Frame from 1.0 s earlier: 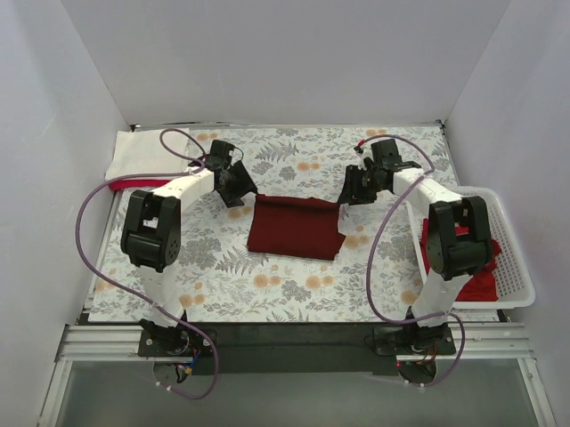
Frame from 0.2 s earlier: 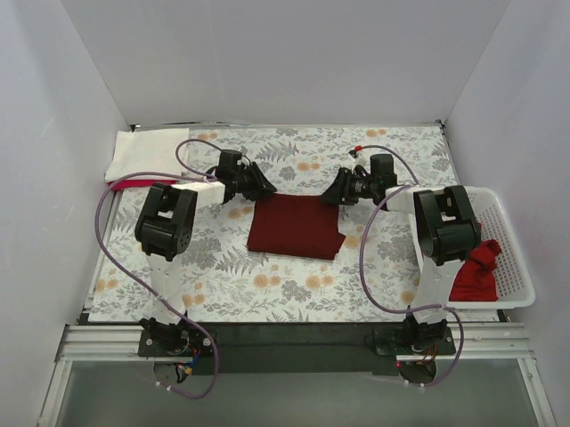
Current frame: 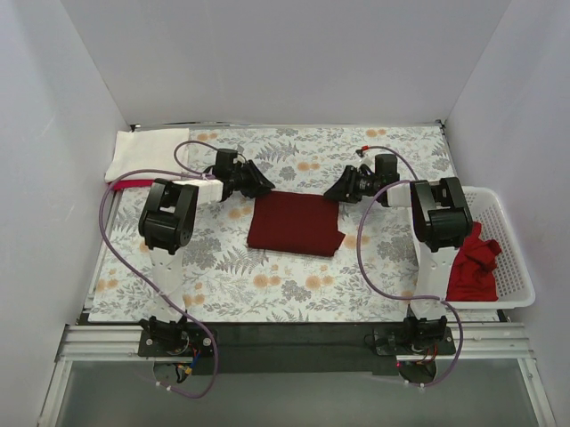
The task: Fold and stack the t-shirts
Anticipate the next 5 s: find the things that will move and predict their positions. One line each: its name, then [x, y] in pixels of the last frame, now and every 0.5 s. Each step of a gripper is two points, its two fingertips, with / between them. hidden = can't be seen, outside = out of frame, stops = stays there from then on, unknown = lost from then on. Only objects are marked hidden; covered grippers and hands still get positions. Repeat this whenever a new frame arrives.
dark red t-shirt: [295, 223] [292, 222] [292, 222] [292, 222] [292, 222] [292, 222] [292, 222] [295, 223] [295, 223] [291, 223] [271, 210]
robot's left gripper: [270, 190]/[273, 187] [260, 188]/[269, 180] [259, 240]/[263, 237] [244, 229]/[254, 220] [193, 227]/[215, 209] [190, 244]/[210, 223] [193, 243]/[212, 222] [223, 247]/[238, 224] [248, 244]/[260, 221] [260, 235]/[260, 233] [236, 209]/[238, 208]
robot's right gripper: [324, 194]/[329, 197] [328, 182]/[333, 184] [320, 247]/[325, 248] [327, 236]/[334, 236] [265, 229]/[276, 219] [246, 252]/[254, 240] [255, 245]/[255, 245] [256, 236]/[256, 236] [256, 241]/[256, 241] [254, 246]/[257, 243] [295, 246]/[316, 229]

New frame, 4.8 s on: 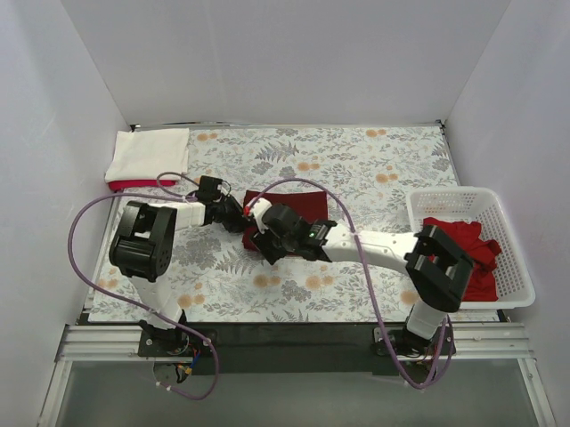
dark red t-shirt: [286, 222] [248, 190] [221, 169] [199, 155] [188, 149] [178, 145] [169, 141] [165, 148] [154, 151] stops
robot's left gripper: [256, 226]/[258, 225] [217, 188]/[218, 187] [196, 158]/[198, 158] [174, 141]/[176, 141] [155, 137]/[157, 137] [148, 125]/[151, 125] [134, 123]/[136, 123] [129, 135]/[131, 135] [105, 142]/[125, 142] [123, 144]/[151, 138] [201, 151]/[233, 142]
robot's right gripper: [262, 252]/[275, 238] [314, 254]/[338, 238] [321, 270]/[345, 255] [314, 270]/[338, 256] [314, 273]/[338, 259] [313, 274]/[336, 260] [315, 276]/[338, 262] [315, 279]/[337, 265] [315, 280]/[337, 266] [317, 271]/[341, 258] [356, 217]/[387, 216]

